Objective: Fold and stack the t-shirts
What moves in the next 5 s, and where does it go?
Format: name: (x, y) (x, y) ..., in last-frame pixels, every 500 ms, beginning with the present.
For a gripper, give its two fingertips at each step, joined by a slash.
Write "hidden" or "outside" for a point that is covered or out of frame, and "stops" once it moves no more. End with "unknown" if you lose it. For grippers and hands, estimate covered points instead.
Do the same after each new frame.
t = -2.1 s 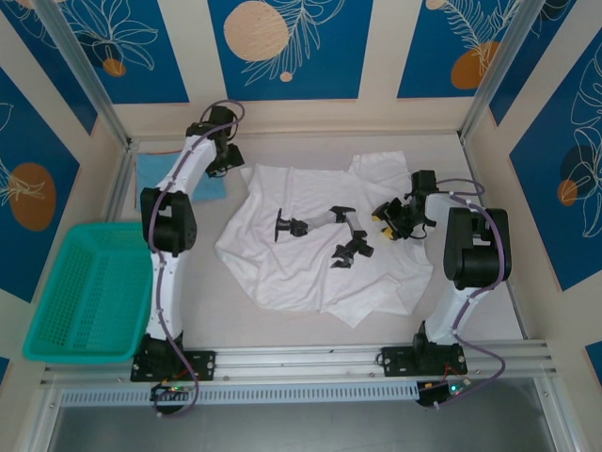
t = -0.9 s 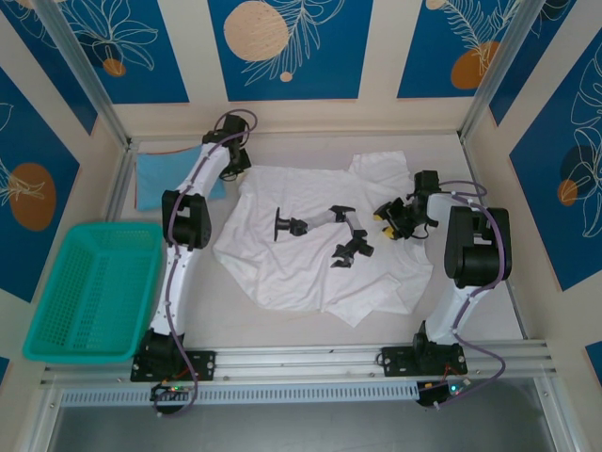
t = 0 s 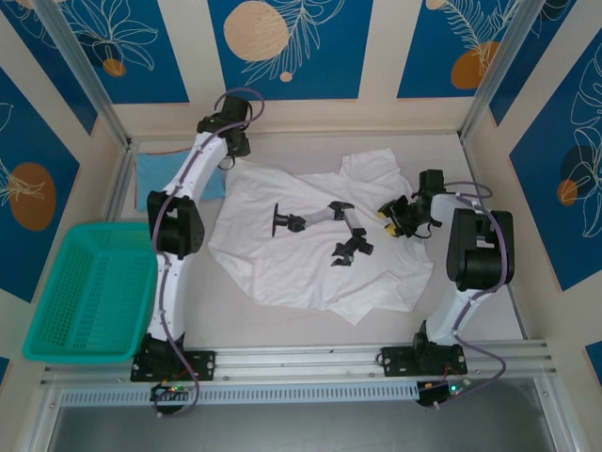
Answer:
white printed t-shirt: (324, 234) (324, 234) (325, 234) (340, 226) (348, 221) stops
robot's left gripper: (225, 151)/(238, 149) (248, 204)/(258, 202) (253, 205)/(264, 203) (281, 193)/(295, 187) (256, 195)/(280, 186) (248, 261)/(271, 251) (257, 245)/(278, 238) (259, 248)/(279, 241) (265, 242)/(276, 239) (268, 248)/(281, 245) (267, 250)/(271, 250)
robot's right gripper: (380, 215)/(386, 226) (386, 172)/(388, 175) (390, 171)/(393, 173) (416, 163)/(420, 170) (405, 154)/(417, 170) (366, 266)/(380, 276) (364, 296)/(376, 305) (359, 302)/(368, 307) (362, 302)/(363, 302) stops

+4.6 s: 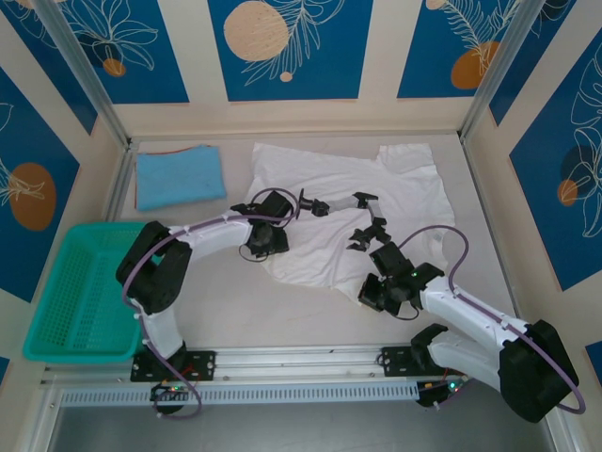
robot's left gripper: (269, 250)/(281, 248) (266, 250)/(268, 249) (249, 254)/(249, 254) (202, 270)/(223, 269) (207, 262)/(223, 256) (193, 281)/(213, 273) (196, 281)/(214, 273) stops
robot's right gripper: (364, 300)/(365, 301) (364, 299)/(365, 300) (363, 295)/(364, 295) (364, 293)/(365, 293) (366, 294)/(366, 294) (362, 294)/(362, 294) (345, 312)/(358, 316) (392, 301)/(402, 311) (397, 305)/(405, 318) (399, 312)/(406, 327) (402, 312)/(407, 328)

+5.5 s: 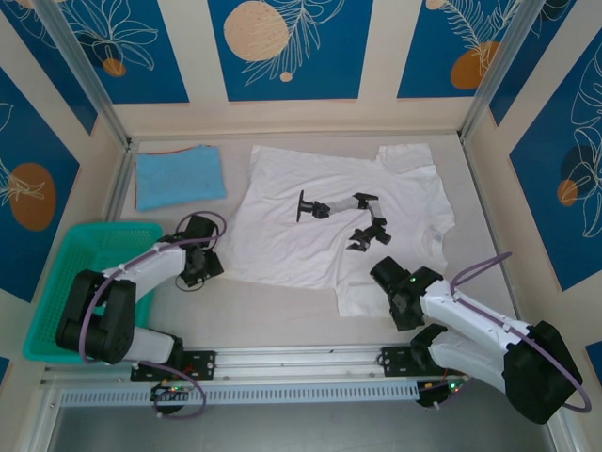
white printed t-shirt: (342, 226) (342, 226) (341, 226) (341, 226) (339, 228) (339, 218) (339, 212) (339, 208) stops
robot's left gripper: (200, 278)/(215, 271) (201, 277)/(214, 272) (210, 269)/(210, 269) (208, 256)/(208, 256) (208, 276)/(208, 276) (219, 229)/(219, 229) (225, 209)/(225, 209) (222, 198)/(222, 198) (218, 190)/(231, 183) (241, 216)/(252, 212) (226, 224)/(238, 221)
robot's right gripper: (403, 312)/(404, 315) (404, 311)/(404, 312) (403, 301)/(404, 301) (404, 285)/(404, 286) (411, 280)/(411, 281) (404, 240)/(405, 240) (395, 206)/(396, 207) (399, 203)/(399, 203) (395, 194)/(409, 205) (396, 243)/(404, 253) (416, 261)/(424, 275)

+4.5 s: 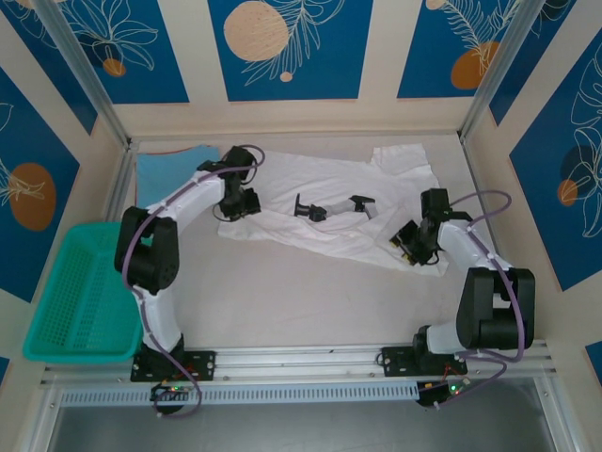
white printed t-shirt: (339, 208) (335, 207) (333, 213) (331, 220) (330, 221) (334, 224) stops
robot's left gripper: (242, 216)/(252, 213) (226, 224)/(238, 221) (220, 236)/(235, 231) (214, 262)/(234, 255) (229, 243)/(247, 239) (231, 262)/(248, 260) (244, 266)/(268, 264) (274, 223)/(296, 222) (356, 245)/(374, 253) (365, 252)/(378, 264) (370, 247)/(381, 261)
robot's right gripper: (395, 244)/(404, 254) (417, 261)/(425, 276) (433, 264)/(438, 282) (444, 255)/(450, 276) (393, 258)/(400, 264) (417, 272)/(422, 282) (450, 273)/(452, 286) (408, 254)/(416, 265) (406, 253)/(411, 261) (411, 255)/(414, 263) (411, 255)/(415, 262)

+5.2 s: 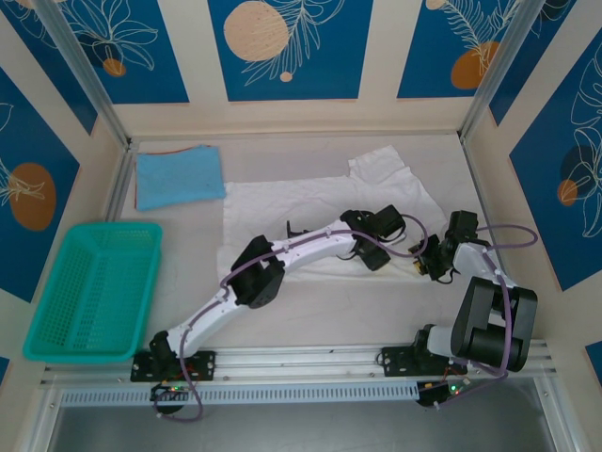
robot's left gripper: (369, 249)/(378, 262) (371, 249)/(375, 255) (367, 246)/(369, 248) (338, 226)/(348, 230) (255, 217)/(281, 215) (223, 271)/(239, 267) (225, 279)/(234, 275) (217, 294)/(231, 286) (221, 286)/(223, 285) (210, 285)/(210, 285) (195, 290)/(211, 284)
robot's right gripper: (412, 254)/(416, 262) (412, 255)/(416, 263) (415, 261)/(418, 268) (416, 262)/(419, 270) (420, 254)/(426, 264) (400, 269)/(407, 275) (400, 261)/(406, 270) (404, 268)/(408, 276) (407, 279)/(410, 285) (413, 279)/(415, 287) (428, 284)/(430, 295)

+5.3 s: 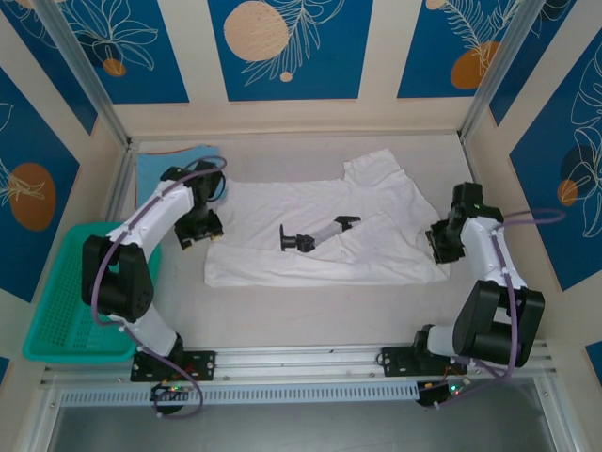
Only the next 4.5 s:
white printed t-shirt: (330, 230) (330, 230) (335, 234) (341, 239) stops
robot's left gripper: (190, 247)/(210, 240) (220, 272)/(231, 270) (216, 285)/(230, 283) (225, 244)/(251, 243) (219, 207)/(248, 201) (229, 191)/(252, 181) (233, 194)/(253, 185) stops
robot's right gripper: (432, 245)/(436, 257) (416, 268)/(420, 276) (427, 277)/(428, 287) (442, 270)/(443, 291) (417, 186)/(432, 205) (399, 143)/(414, 154) (389, 148)/(401, 157) (387, 152)/(395, 158) (389, 156)/(391, 157) (390, 153)/(390, 154)

